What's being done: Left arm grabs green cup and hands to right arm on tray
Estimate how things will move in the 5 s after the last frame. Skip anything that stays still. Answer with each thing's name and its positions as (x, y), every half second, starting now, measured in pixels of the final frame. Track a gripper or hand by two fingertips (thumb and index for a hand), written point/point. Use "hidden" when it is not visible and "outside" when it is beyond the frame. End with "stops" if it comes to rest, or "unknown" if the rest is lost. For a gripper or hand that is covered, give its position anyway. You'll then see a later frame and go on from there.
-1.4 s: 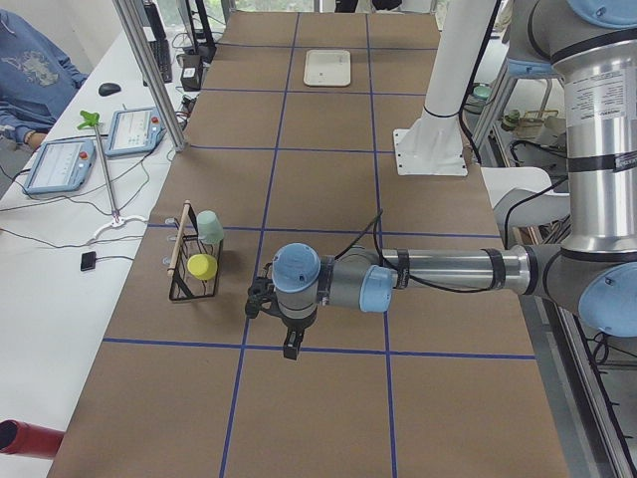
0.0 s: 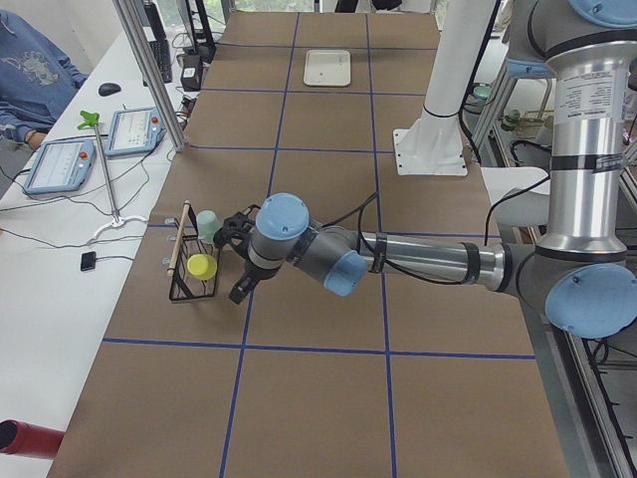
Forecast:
pale green cup: (210, 227) (210, 227) (210, 227) (210, 227) (210, 227) (210, 227) (210, 227) (211, 226) (211, 223) (210, 204) (217, 175)
person's hand: (43, 138)/(39, 148) (43, 138)/(39, 148) (43, 138)/(39, 148) (43, 138)/(39, 148) (43, 138)/(39, 148) (43, 138)/(39, 148) (43, 138)/(39, 148) (32, 97)/(34, 106) (23, 59)/(30, 68) outside outside
robot's left gripper: (240, 297)/(263, 271) (213, 277)/(240, 255) (208, 254)/(232, 230) (210, 224)/(227, 200) (205, 220)/(220, 199) (205, 223)/(218, 204) (201, 230)/(214, 211) (203, 231)/(216, 215) (203, 227)/(214, 214) (199, 210)/(211, 197) (211, 172)/(222, 157)
robot's right gripper: (316, 3)/outside (312, 3)/outside (308, 8)/(301, 1) (299, 19)/(295, 14) (298, 23)/(294, 18) stops

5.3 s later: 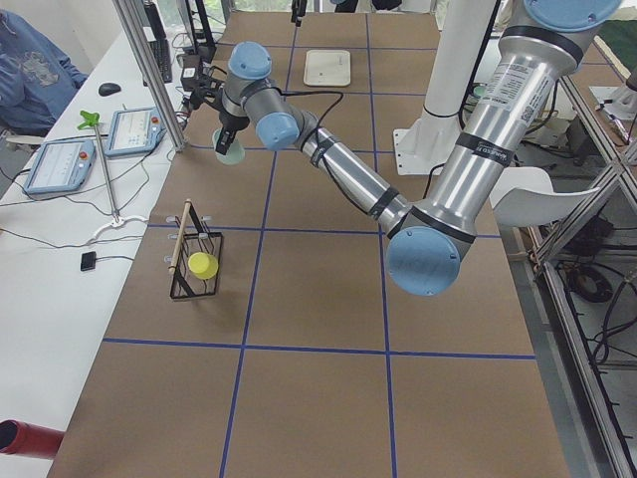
pale green cup: (228, 147) (247, 111) (266, 75) (280, 49) hidden hidden hidden hidden hidden hidden hidden
robot's left gripper: (221, 155)/(230, 138) (248, 125)/(253, 105) (270, 88)/(272, 67) (286, 58)/(287, 36) (301, 38)/(301, 14) (316, 25)/(317, 1) (326, 25)/(327, 1) (331, 25)/(332, 2) (332, 24)/(333, 0) (331, 24)/(332, 0) (331, 27)/outside
robot's right gripper: (297, 26)/(292, 22) (292, 20)/(288, 20) (286, 3)/(283, 13) outside/(296, 16) outside/(316, 22) outside/(326, 14) outside/(327, 14) outside/(326, 12) outside/(325, 12) outside/(326, 5) outside

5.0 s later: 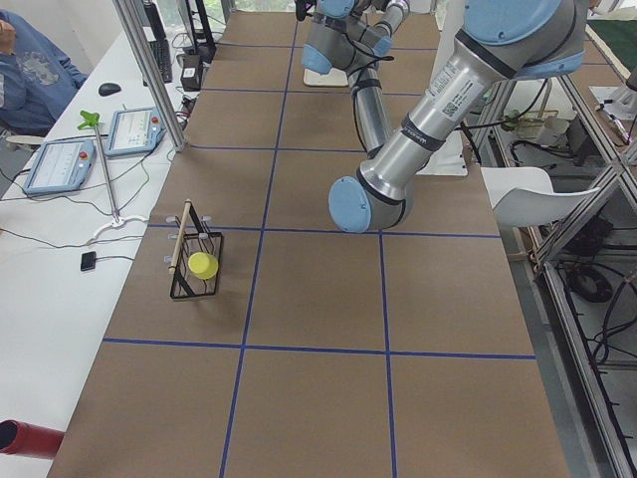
pale green cup: hidden hidden hidden (283, 35) (290, 31) (300, 26) (310, 21) (316, 22) (321, 37) (327, 53) (329, 62)
person's hand: (3, 24)/(13, 28) (1, 15)/(7, 17) (1, 13)/(7, 16) (2, 12)/(8, 15) (2, 11)/(9, 14) (3, 10)/(10, 14) (3, 9)/(11, 13) (3, 9)/(11, 13) (7, 16)/(15, 16) (12, 23)/(19, 19) (14, 26)/(21, 20)
robot's left gripper: (331, 27)/outside (328, 27)/outside (320, 41)/(323, 9) (302, 84)/(305, 56) (276, 148)/(283, 124) (259, 229)/(272, 207) (277, 305)/(286, 277) (298, 371)/(307, 337) (322, 384)/(328, 348) stops
robot's right gripper: outside (322, 4)/(321, 5) (300, 25)/(300, 26) (283, 35)/(283, 35) (281, 38)/(281, 38) (300, 34)/(300, 34) (312, 27)/(312, 27) (319, 28)/(319, 28) (325, 41)/(325, 40) (332, 58)/(332, 58) (328, 68)/(327, 65)

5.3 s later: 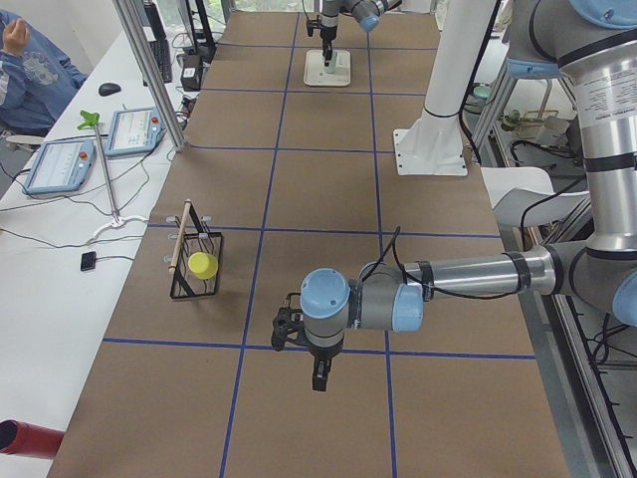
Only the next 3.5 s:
person's hand: (12, 26)/(20, 20) (13, 43)/(22, 42) (22, 85)/(25, 90) (37, 146)/(30, 158) stops
robot's left gripper: (321, 383)/(328, 346) (321, 382)/(327, 346) (321, 374)/(327, 337) (318, 363)/(325, 327) (320, 365)/(327, 329) stops
robot's right gripper: (326, 67)/(325, 60) (323, 52)/(321, 43) (320, 29)/(316, 19) (329, 8)/outside (338, 3)/outside stops

